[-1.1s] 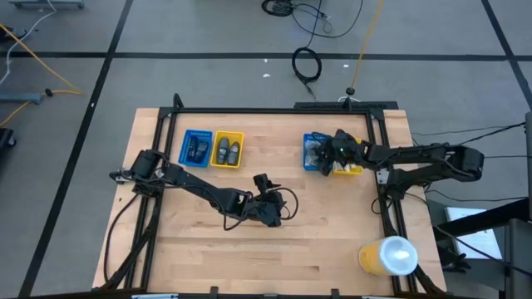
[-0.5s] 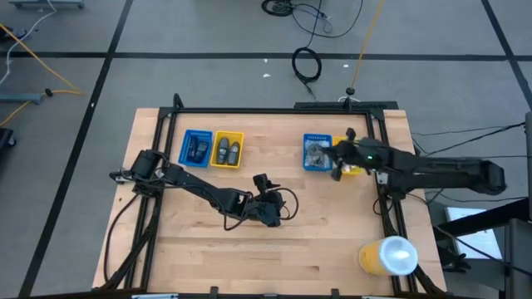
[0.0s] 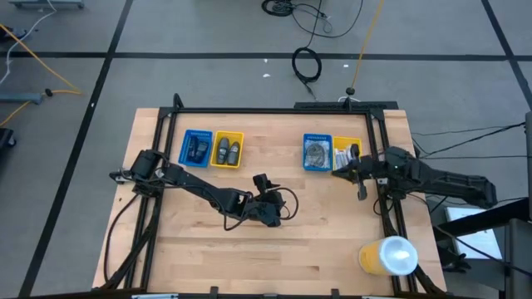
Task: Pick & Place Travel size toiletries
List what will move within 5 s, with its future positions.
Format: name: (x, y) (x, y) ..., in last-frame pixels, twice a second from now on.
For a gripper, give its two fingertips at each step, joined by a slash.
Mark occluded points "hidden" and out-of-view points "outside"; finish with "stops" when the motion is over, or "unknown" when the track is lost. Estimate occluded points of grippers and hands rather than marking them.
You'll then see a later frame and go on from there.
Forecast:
robot's left gripper: (281, 185)/(286, 200) (281, 185)/(286, 200) (280, 185)/(285, 200) (280, 185)/(285, 200) (280, 185)/(285, 200) (277, 185)/(282, 200) (250, 182)/(250, 183) (221, 173)/(221, 174) (210, 177)/(210, 177) (209, 182)/(209, 183) (209, 182)/(209, 183)
robot's right gripper: (333, 172)/(333, 172) (337, 185)/(337, 185) (334, 176)/(334, 176) (333, 182)/(333, 182) (331, 187)/(331, 187) stops

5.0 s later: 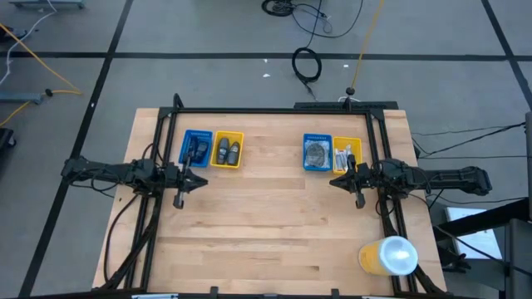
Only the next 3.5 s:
robot's right gripper: (330, 185)/(330, 185) (330, 185)/(330, 185) (330, 185)/(330, 185) (330, 185)/(330, 185) (333, 176)/(333, 176) stops

